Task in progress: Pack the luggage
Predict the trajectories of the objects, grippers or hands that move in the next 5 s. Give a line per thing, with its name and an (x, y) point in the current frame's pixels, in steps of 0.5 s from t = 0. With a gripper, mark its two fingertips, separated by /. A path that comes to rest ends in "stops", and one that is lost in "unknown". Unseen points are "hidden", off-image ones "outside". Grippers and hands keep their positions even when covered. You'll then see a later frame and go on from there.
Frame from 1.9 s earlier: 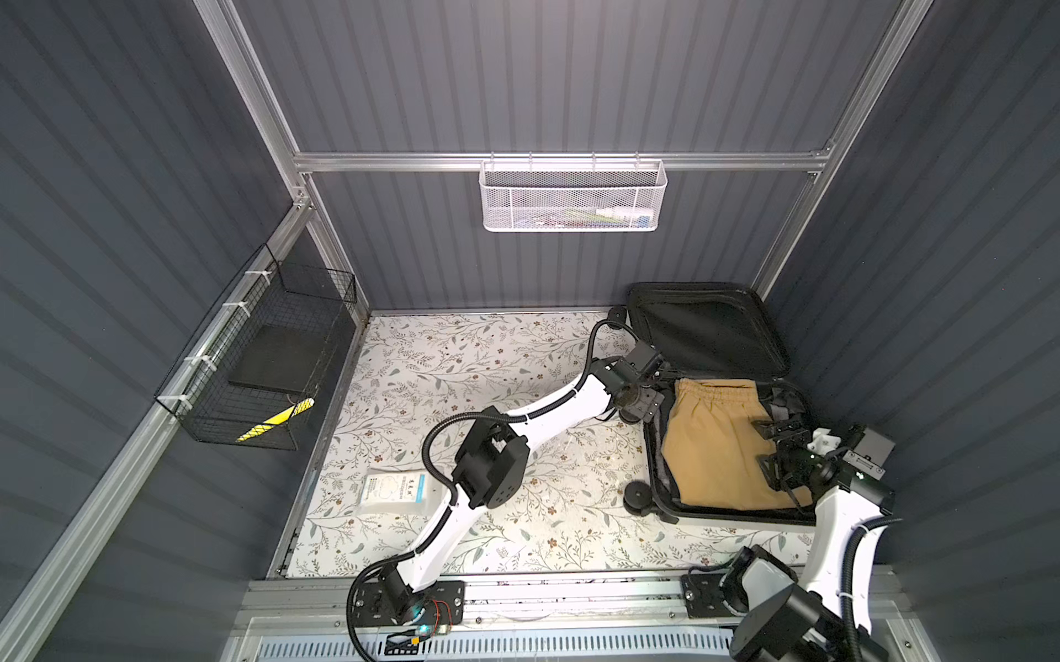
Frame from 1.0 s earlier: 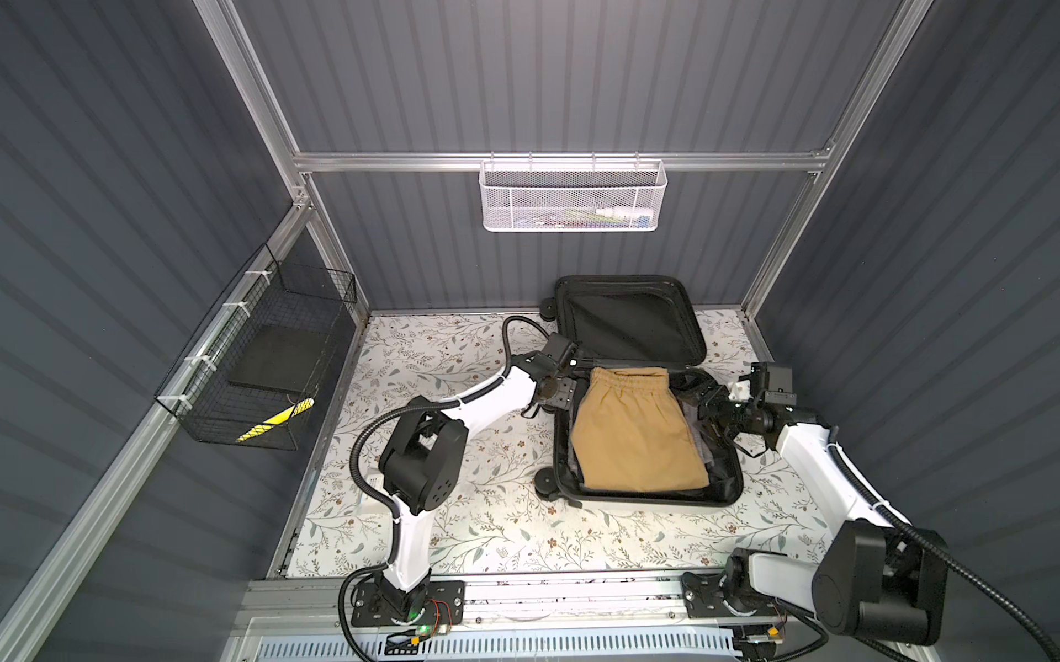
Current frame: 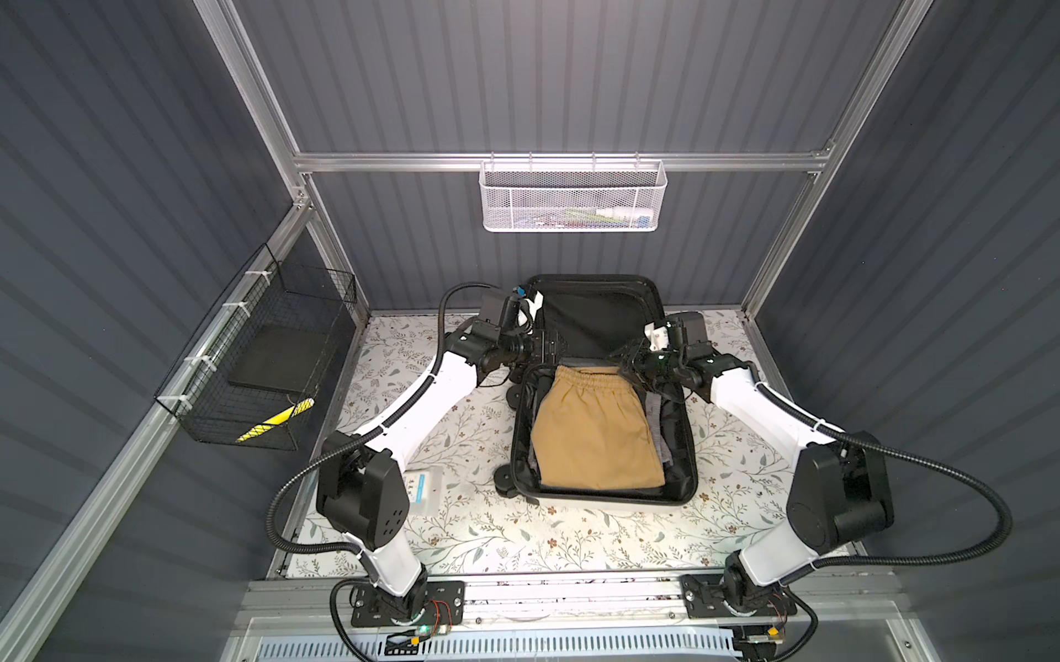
white plastic packet with blue label: (394, 490) (394, 490) (394, 490) (394, 490) (394, 490) (394, 490) (394, 490) (394, 490) (394, 490) (413, 471) (436, 442)
robot's left gripper: (539, 343)/(568, 345) (568, 358)/(588, 356) (563, 381)/(582, 379) (555, 370)/(584, 369) (535, 362)/(569, 362) (515, 383)/(551, 381) (467, 410)/(508, 400) (416, 455)/(455, 433) (398, 487)/(434, 458) (420, 467)/(455, 443) (452, 416)/(485, 398)
robot's right gripper: (608, 357)/(618, 369) (608, 362)/(615, 371) (611, 368)/(619, 379) (613, 354)/(627, 369) (617, 412)/(634, 427) (624, 430)/(645, 446) (620, 397)/(647, 414) (602, 382)/(629, 399) (616, 363)/(644, 377) (603, 368)/(628, 382) (568, 374)/(593, 384)

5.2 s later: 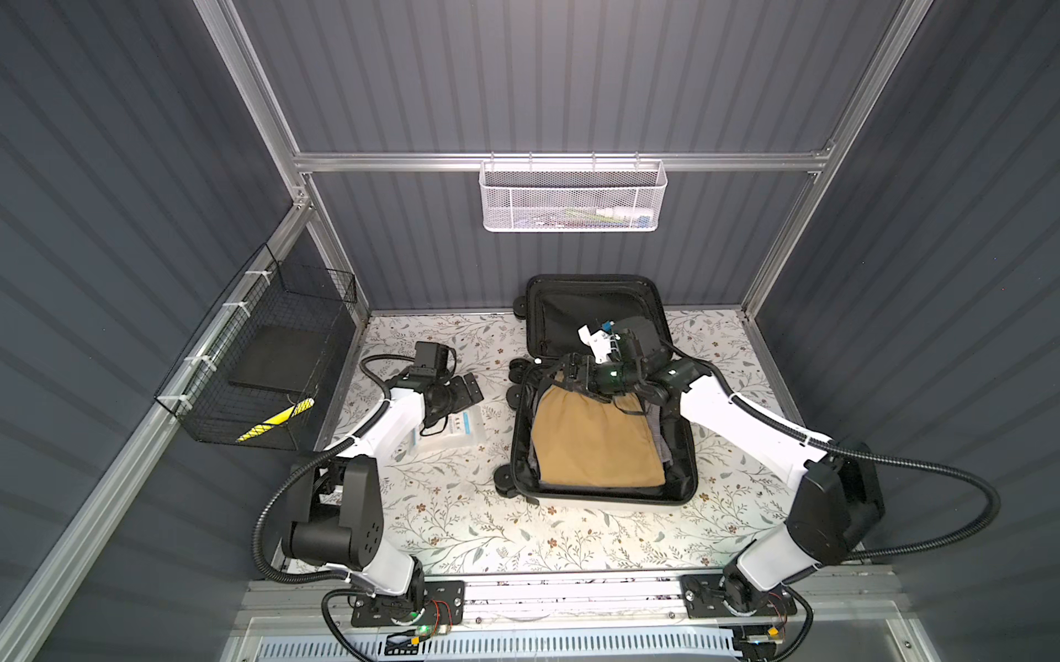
white plastic packet with blue label: (446, 430) (444, 428) (446, 425) (449, 423) (453, 420) (464, 412) (467, 407) (465, 396) (467, 378) (485, 350) (524, 331)
robot's left gripper: (444, 409)/(478, 392) (412, 441)/(445, 416) (413, 454)/(440, 427) (419, 446)/(444, 420) (424, 443)/(445, 423) (430, 428)/(440, 420) (435, 411)/(435, 411) (438, 392)/(438, 392) (438, 362)/(438, 362) (449, 333)/(449, 333) (501, 313)/(501, 313)
robot's right gripper: (544, 378)/(569, 386) (512, 391)/(544, 396) (510, 396)/(542, 400) (507, 394)/(538, 399) (506, 393)/(536, 399) (503, 395)/(532, 401) (503, 395)/(532, 401) (504, 392)/(532, 399) (501, 397)/(527, 402) (524, 388)/(547, 388) (563, 390)/(583, 383)

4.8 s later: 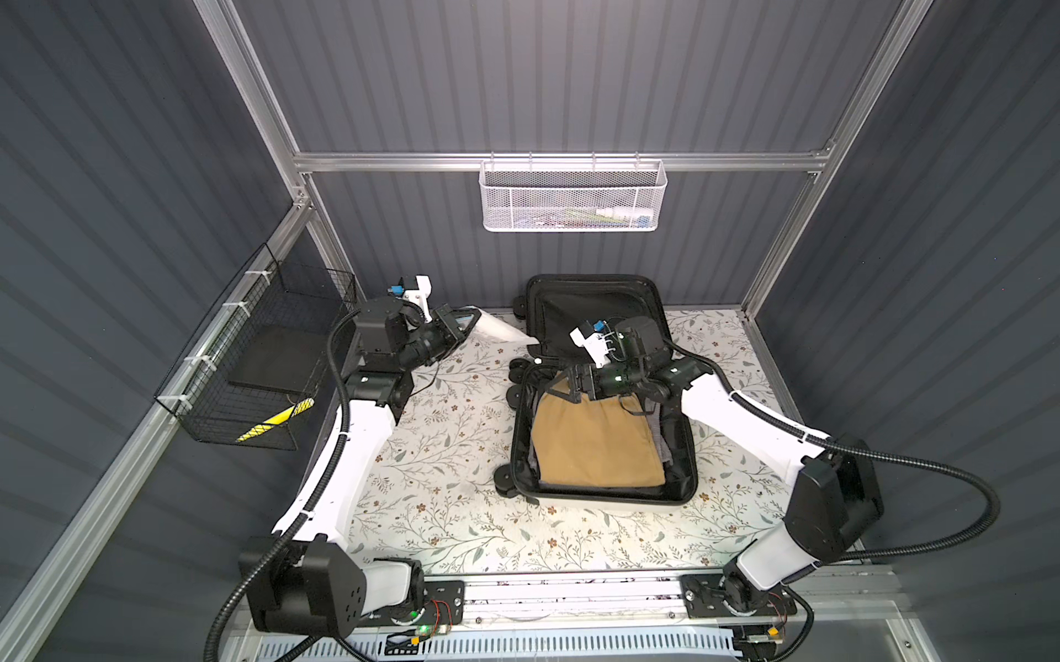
white plastic packet with blue label: (502, 329) (558, 334) (596, 333) (608, 336) (613, 339) (619, 354) (621, 385) (614, 407) (614, 432) stops
robot's left gripper: (478, 314)/(478, 314) (539, 315)/(539, 315) (580, 310)/(580, 310) (599, 315)/(599, 315) (603, 318)/(603, 318) (603, 331)/(603, 331) (599, 366)/(599, 366) (579, 404)/(585, 402) (565, 396)/(592, 391) (594, 397)/(617, 392) (593, 409)/(615, 403)
robot's right gripper: (548, 390)/(569, 385) (585, 385)/(603, 378) (618, 372)/(634, 367) (628, 364)/(640, 359) (638, 358)/(638, 358) (647, 379)/(647, 379) (650, 393)/(650, 393) (641, 419)/(653, 420) (647, 408)/(664, 411) (626, 407)/(641, 414) (624, 410)/(639, 419)

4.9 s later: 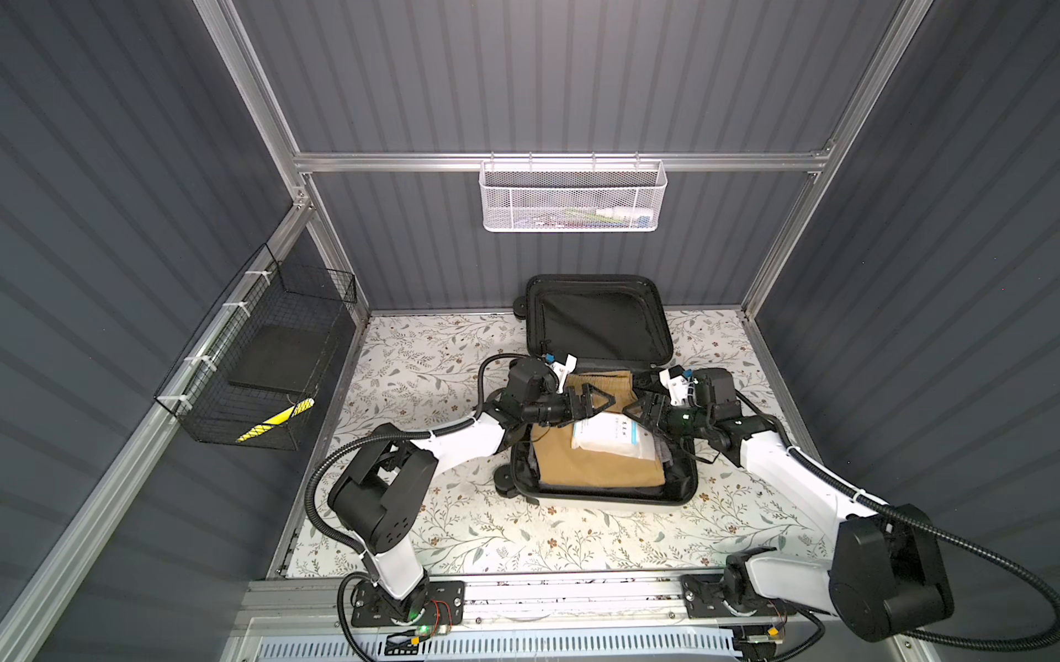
open black wheeled suitcase: (598, 391) (598, 391) (598, 391) (598, 391) (598, 391) (592, 391) (582, 393) (571, 394) (581, 396) (583, 401) (562, 383)
folded tan shorts: (595, 434) (595, 434) (595, 434) (595, 434) (595, 434) (589, 433) (580, 433) (571, 432) (588, 430) (613, 430) (615, 395)
white plastic packet with blue label: (613, 435) (614, 434) (614, 434) (614, 434) (614, 434) (610, 433) (601, 432) (593, 430) (609, 427) (633, 422) (630, 379)
robot's left gripper: (593, 409)/(615, 403) (595, 394)/(619, 390) (557, 373)/(589, 369) (501, 338)/(539, 335) (505, 324)/(541, 326) (499, 332)/(533, 337) (473, 343)/(508, 344) (468, 345)/(503, 345) (470, 355)/(506, 352) (470, 389)/(505, 380) (485, 417)/(520, 403)
robot's right gripper: (624, 410)/(639, 419) (627, 393)/(646, 404) (639, 395)/(659, 407) (607, 419)/(633, 425) (566, 437)/(595, 433) (555, 440)/(585, 434) (484, 462)/(513, 447) (454, 498)/(482, 480) (484, 479)/(516, 474) (517, 475)/(549, 477) (590, 450)/(621, 460)

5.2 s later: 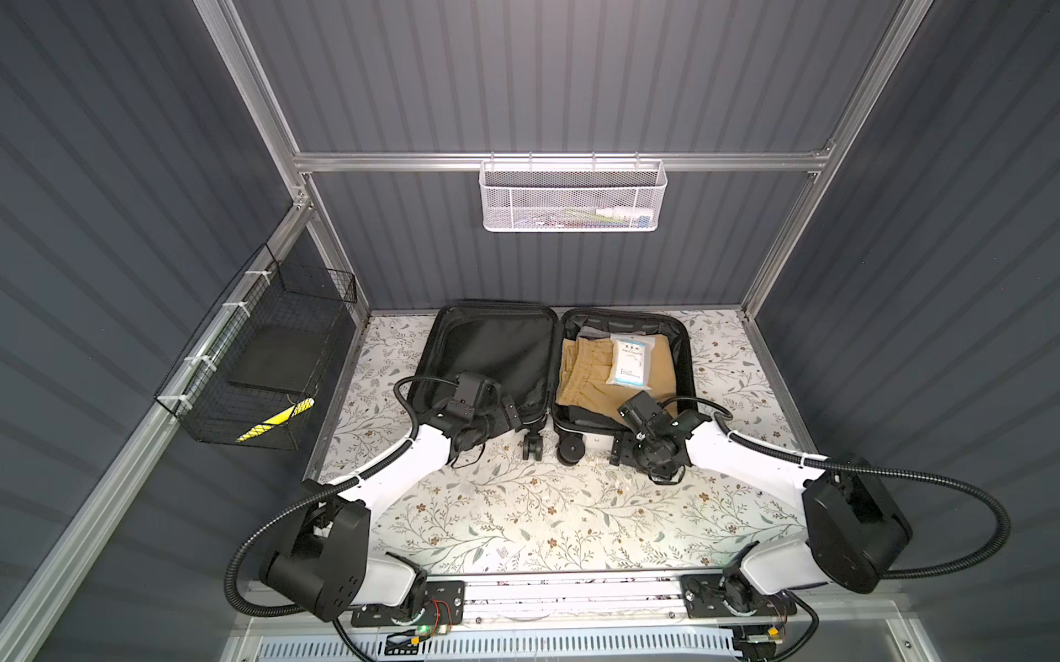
robot's left gripper: (485, 428)/(519, 412) (479, 433)/(515, 418) (471, 408)/(511, 396) (468, 400)/(509, 392) (465, 390)/(504, 380) (457, 398)/(496, 385) (447, 401)/(485, 383) (444, 415)/(482, 398) (445, 425)/(482, 409) (443, 432)/(482, 415) (428, 441)/(469, 425)
robot's right gripper: (613, 454)/(645, 465) (616, 448)/(652, 459) (631, 419)/(671, 431) (664, 400)/(706, 415) (670, 394)/(711, 412) (672, 400)/(713, 414) (674, 413)/(715, 426) (676, 429)/(716, 446) (685, 432)/(723, 454) stops

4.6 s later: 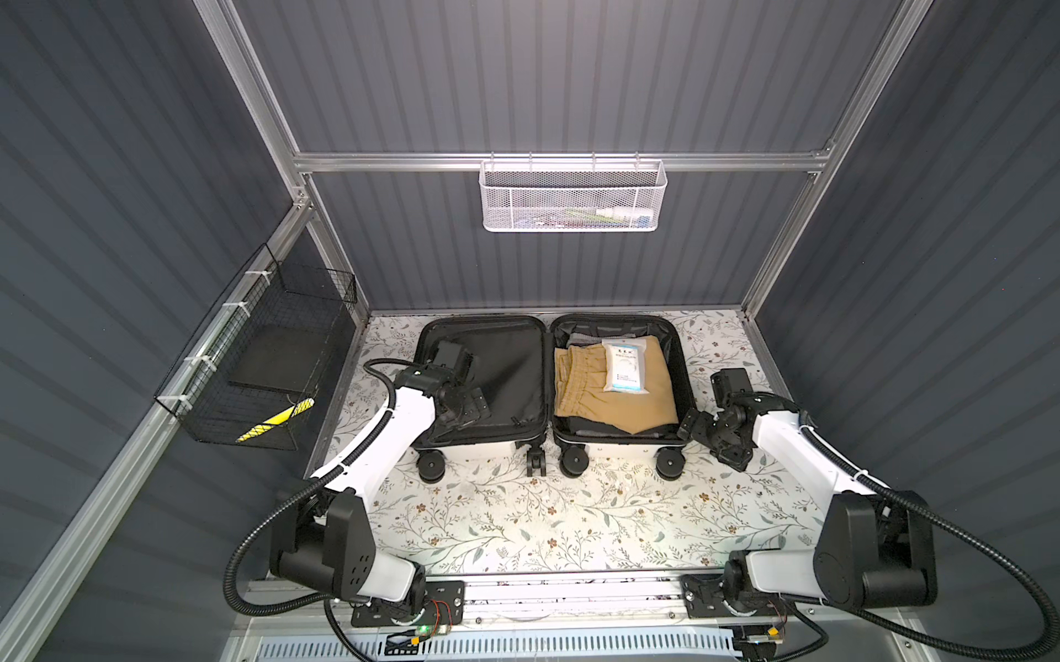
folded tan shorts: (616, 386) (623, 388) (629, 390) (636, 392) stops
white plastic packet with blue label: (624, 366) (632, 368) (639, 370) (646, 372) stops
robot's left gripper: (442, 430)/(481, 413) (426, 441)/(468, 425) (414, 423)/(455, 407) (409, 425)/(449, 408) (417, 452)/(454, 431) (431, 456)/(458, 437) (436, 450)/(452, 439) (434, 441)/(443, 434) (433, 437)/(441, 431) (433, 432)/(440, 427) (433, 428)/(439, 423)
robot's right gripper: (685, 432)/(722, 455) (689, 431)/(724, 456) (703, 430)/(736, 460) (712, 437)/(744, 469) (695, 428)/(725, 458) (690, 424)/(717, 452) (688, 422)/(713, 448) (685, 420)/(709, 446) (703, 416)/(727, 443) (708, 417)/(731, 444) (713, 423)/(730, 443)

